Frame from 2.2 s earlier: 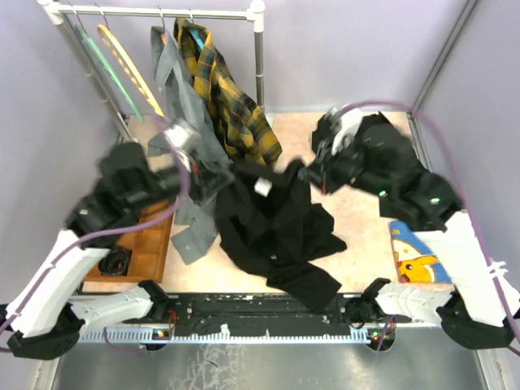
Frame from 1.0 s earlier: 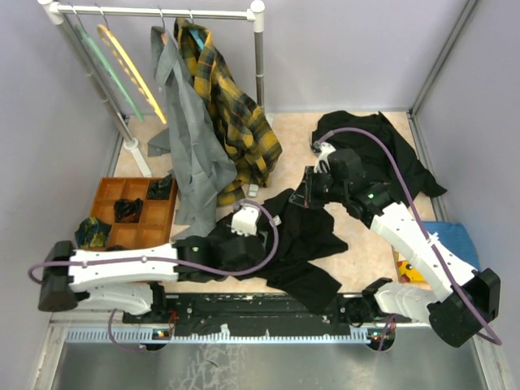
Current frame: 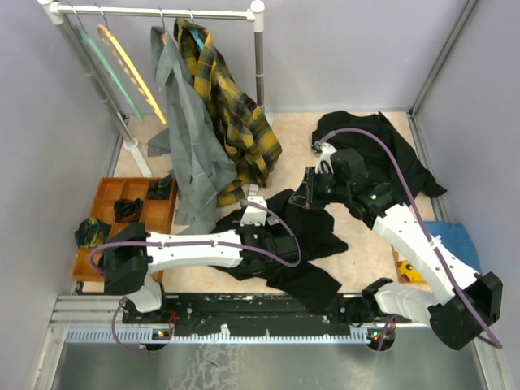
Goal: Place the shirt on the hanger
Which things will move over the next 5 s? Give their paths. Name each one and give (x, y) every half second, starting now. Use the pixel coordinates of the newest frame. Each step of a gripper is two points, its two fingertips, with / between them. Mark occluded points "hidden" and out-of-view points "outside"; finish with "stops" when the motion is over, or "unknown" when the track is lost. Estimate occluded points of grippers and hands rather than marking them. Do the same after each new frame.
black shirt with white label: (282, 246) (282, 205) (281, 164) (275, 128) (283, 143) (291, 204) (290, 237) (290, 243) stops
robot's left gripper: (243, 230)/(245, 230) (248, 171)/(248, 171) (245, 85)/(245, 85) (222, 26)/(222, 26) (240, 36)/(240, 36) (249, 166)/(249, 166) (252, 234)/(252, 234) (241, 226)/(259, 234) (219, 222)/(245, 233) (200, 216)/(228, 222) (176, 203)/(205, 200)
robot's right gripper: (291, 199)/(291, 199) (302, 148)/(302, 148) (342, 49)/(342, 49) outside outside (329, 139)/(329, 139) (314, 223)/(316, 223) (311, 213)/(335, 208) (312, 206)/(341, 207) (307, 196)/(334, 192) (268, 162)/(297, 150)

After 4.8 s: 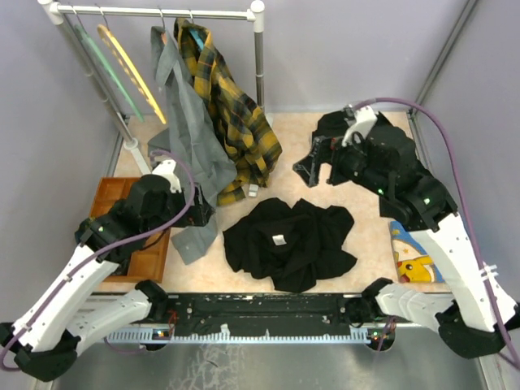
robot's left gripper: (184, 207)/(212, 208) (158, 199)/(186, 191) (148, 207)/(175, 199) (146, 204)/(174, 198) (145, 204)/(172, 198) (142, 204)/(169, 198) stops
robot's right gripper: (293, 165)/(321, 157) (222, 142)/(249, 129) (149, 120)/(171, 109) (144, 112)/(162, 105) (143, 109)/(159, 102) (145, 112)/(157, 105) (144, 104)/(155, 98) (148, 109)/(157, 104) (146, 110)/(154, 105) (148, 106)/(151, 104) (150, 104)/(152, 103)

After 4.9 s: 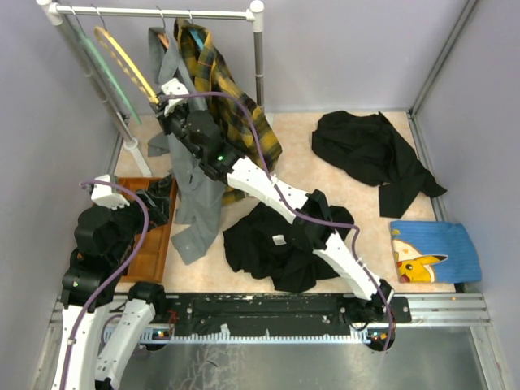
yellow hanger: (128, 67) (130, 55) (145, 69) (177, 96) (228, 133) (265, 179) (259, 223) (255, 221) (253, 213) (253, 202) (255, 197)
robot's left gripper: (140, 205)/(167, 197) (139, 205)/(167, 197) (138, 205)/(166, 197) (138, 203)/(166, 199) (139, 189)/(169, 197) (167, 172)/(189, 196) (197, 183)/(201, 212) (207, 205)/(206, 214) (208, 203)/(208, 205) (210, 193)/(210, 196) (209, 188)/(209, 190)
robot's right gripper: (150, 104)/(151, 103) (150, 89)/(152, 88) (165, 101)/(167, 99) (202, 131)/(204, 130) (275, 164)/(276, 163) (325, 214)/(326, 212) (327, 246)/(327, 243) (322, 241)/(322, 239) (324, 247)/(332, 216) (316, 218)/(335, 189) (292, 212)/(310, 180)

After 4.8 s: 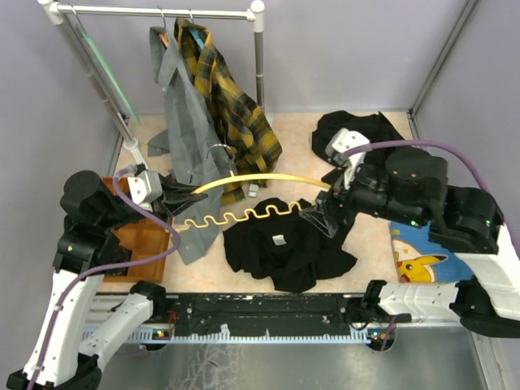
yellow hanger: (253, 195) (257, 201) (262, 212) (270, 221) (302, 215) (328, 207) (337, 208) (338, 212) (332, 217) (328, 221) (330, 230)
robot's left gripper: (207, 189)/(208, 191) (215, 189)/(216, 192) (223, 196)/(223, 199) (223, 189)/(224, 203) (216, 176)/(225, 197) (210, 183)/(226, 192) (234, 220)/(249, 225) (243, 247)/(257, 250) (247, 251)/(260, 253) (255, 245)/(260, 246) (245, 237)/(245, 237)
robot's right gripper: (298, 211)/(318, 180) (284, 222)/(296, 188) (271, 221)/(275, 206) (274, 220)/(275, 218) (315, 217)/(317, 215) (334, 211)/(336, 210) (344, 209)/(346, 208) (345, 215)/(346, 214) (338, 218)/(340, 217) (334, 220)/(335, 218) (340, 229)/(341, 227)

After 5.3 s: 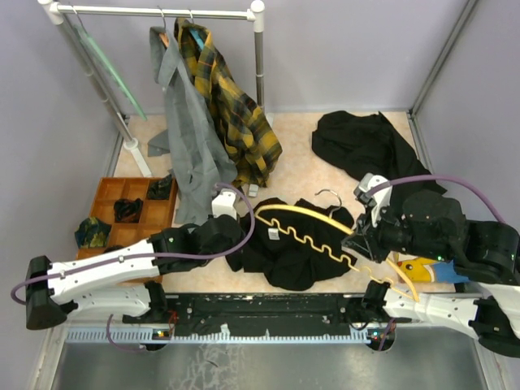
black shirt with white label: (288, 241) (288, 241) (284, 227) (286, 209) (295, 200) (298, 213) (291, 223) (286, 222) (285, 220) (283, 219) (278, 208)
yellow hanger: (335, 239) (324, 244) (317, 227) (330, 204) (356, 185) (342, 195) (320, 210) (313, 214) (308, 213) (300, 206) (293, 195)
robot's left gripper: (243, 233)/(243, 233) (244, 224)/(244, 224) (254, 195)/(254, 195) (284, 156)/(284, 156) (317, 114)/(317, 114) (301, 162)/(301, 162) (291, 165)/(291, 165) (279, 169)/(279, 169) (286, 174)/(286, 174) (297, 190)/(297, 190) (305, 202)/(305, 202)
robot's right gripper: (342, 239)/(343, 237) (329, 244)/(330, 242) (314, 233)/(315, 231) (319, 209)/(320, 207) (402, 166)/(404, 165) (338, 204)/(340, 203) (322, 211)/(323, 210) (316, 217)/(317, 216) (307, 223)/(309, 222) (302, 210)/(304, 209) (298, 203)/(300, 202)

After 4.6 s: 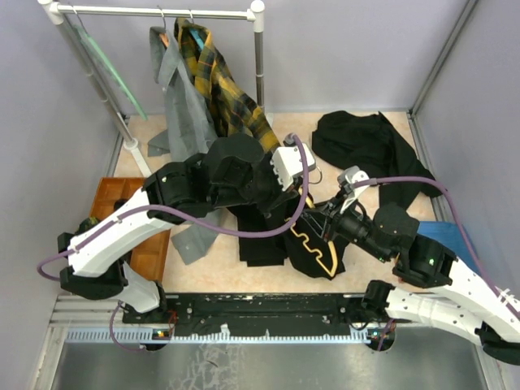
black shirt with white label: (282, 219) (276, 203) (282, 195) (291, 188) (310, 179) (296, 181) (304, 149) (339, 120) (311, 129) (293, 135) (290, 135)
yellow hanger: (297, 203) (291, 192) (301, 187) (314, 182) (338, 175) (319, 176) (333, 147) (373, 120) (340, 124) (325, 131) (323, 132)
robot's left gripper: (299, 195)/(299, 195) (306, 204)/(307, 205) (276, 177)/(292, 206) (225, 155)/(253, 178) (233, 149)/(264, 173) (238, 142)/(263, 175) (270, 184)/(288, 207) (298, 208)/(307, 218) (321, 221)/(327, 232) (322, 214)/(330, 231) (328, 210)/(338, 226)
robot's right gripper: (299, 208)/(300, 207) (301, 202)/(302, 201) (318, 200)/(319, 199) (335, 201)/(336, 199) (366, 199)/(367, 197) (343, 204)/(344, 203) (345, 176)/(346, 175) (381, 159)/(382, 158) (363, 151)/(364, 149) (348, 154)/(349, 153) (343, 156)/(345, 154)

